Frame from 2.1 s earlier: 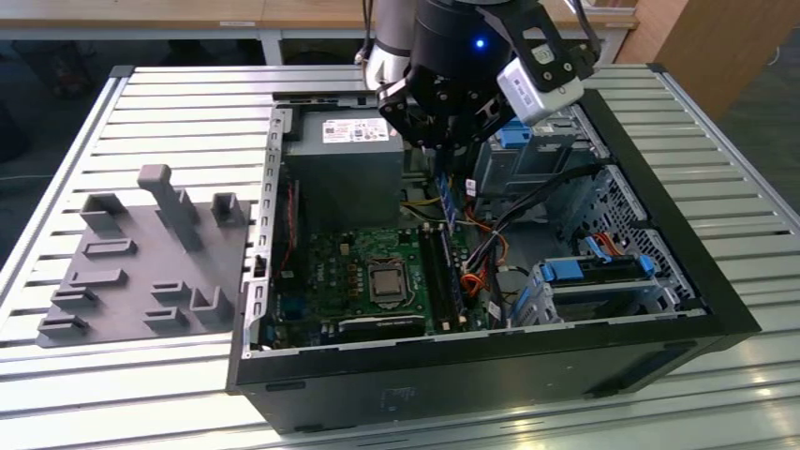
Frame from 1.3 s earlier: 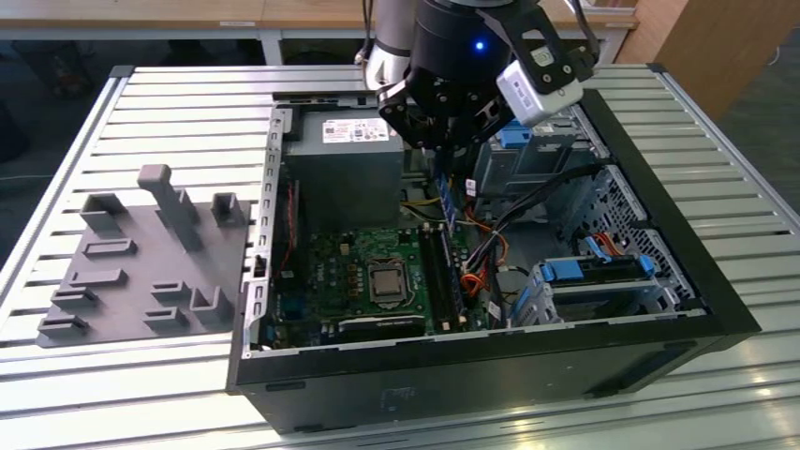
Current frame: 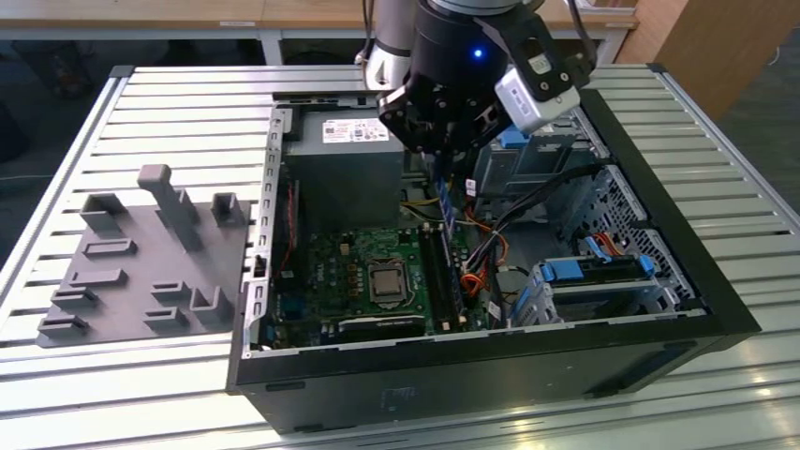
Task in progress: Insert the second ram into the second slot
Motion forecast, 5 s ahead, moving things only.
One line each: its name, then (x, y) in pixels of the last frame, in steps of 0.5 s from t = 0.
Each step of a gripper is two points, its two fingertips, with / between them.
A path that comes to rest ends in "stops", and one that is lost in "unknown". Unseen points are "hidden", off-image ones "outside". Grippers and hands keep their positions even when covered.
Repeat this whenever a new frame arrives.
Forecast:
blue RAM stick: (444, 193) (444, 194) (444, 196) (444, 197) (444, 199) (443, 201) (442, 202) (442, 202) (442, 205) stops
gripper: (443, 175)/(440, 175) (442, 177)/(439, 177) (442, 178)/(439, 179) (442, 180)/(439, 180) (442, 181)/(439, 181) (441, 182)/(438, 183) (441, 184)/(438, 184) (441, 185)/(438, 185) (441, 187)/(438, 187) stops

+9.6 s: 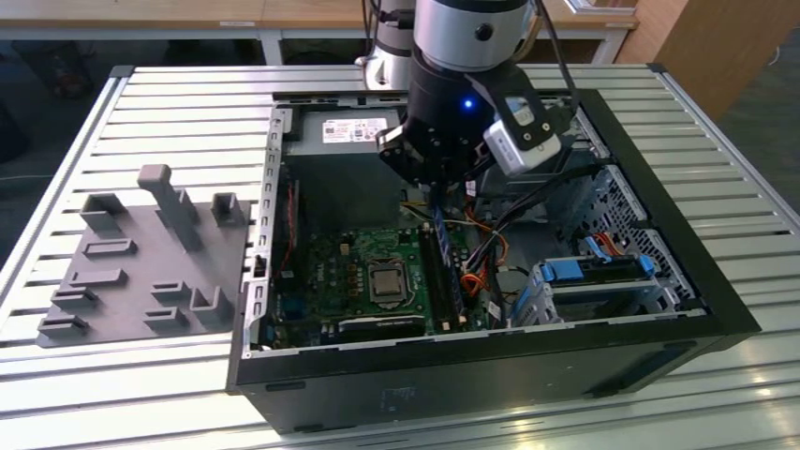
gripper: (438, 202)/(435, 202) (438, 204)/(435, 204) (438, 206)/(435, 206) (437, 208)/(434, 208) (437, 210)/(434, 210) (437, 211)/(434, 212) (436, 213)/(433, 213) stops

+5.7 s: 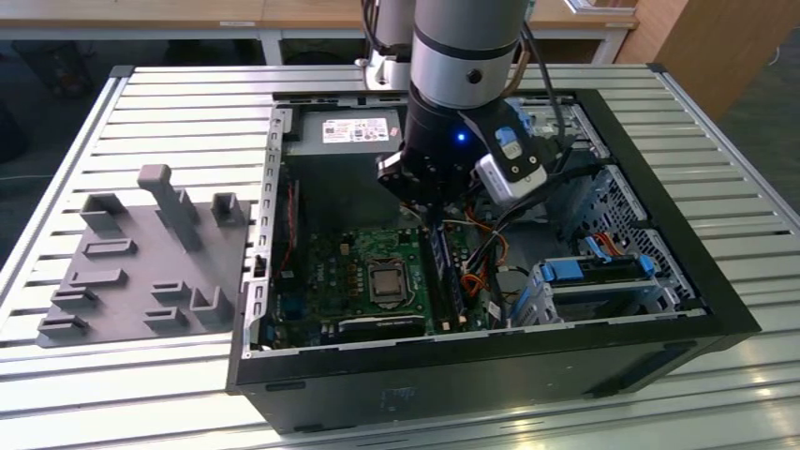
gripper: (435, 220)/(432, 220) (434, 222)/(432, 222) (434, 224)/(431, 225) (433, 225)/(431, 226) (434, 226)/(431, 226) (434, 227)/(431, 227) (434, 228)/(431, 228) (434, 228)/(431, 229) (433, 231)/(430, 231) (433, 235)/(430, 235) (433, 238)/(430, 238)

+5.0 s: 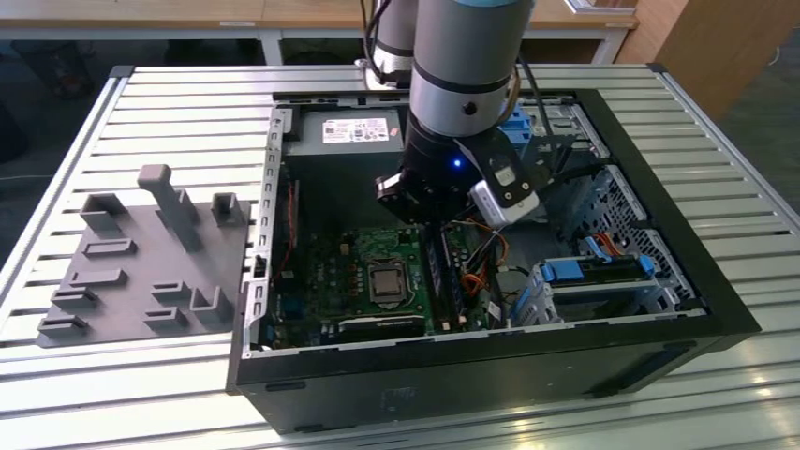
blue RAM stick: (435, 249) (435, 251) (435, 253) (435, 255) (435, 257) (436, 258) (438, 259) (438, 260) stops
gripper: (433, 238)/(430, 238) (435, 238)/(432, 239) (435, 241)/(432, 242) (434, 245)/(431, 245) (433, 246)/(431, 247) (435, 247)/(433, 247) (436, 248)/(433, 248) (436, 250)/(433, 250) stops

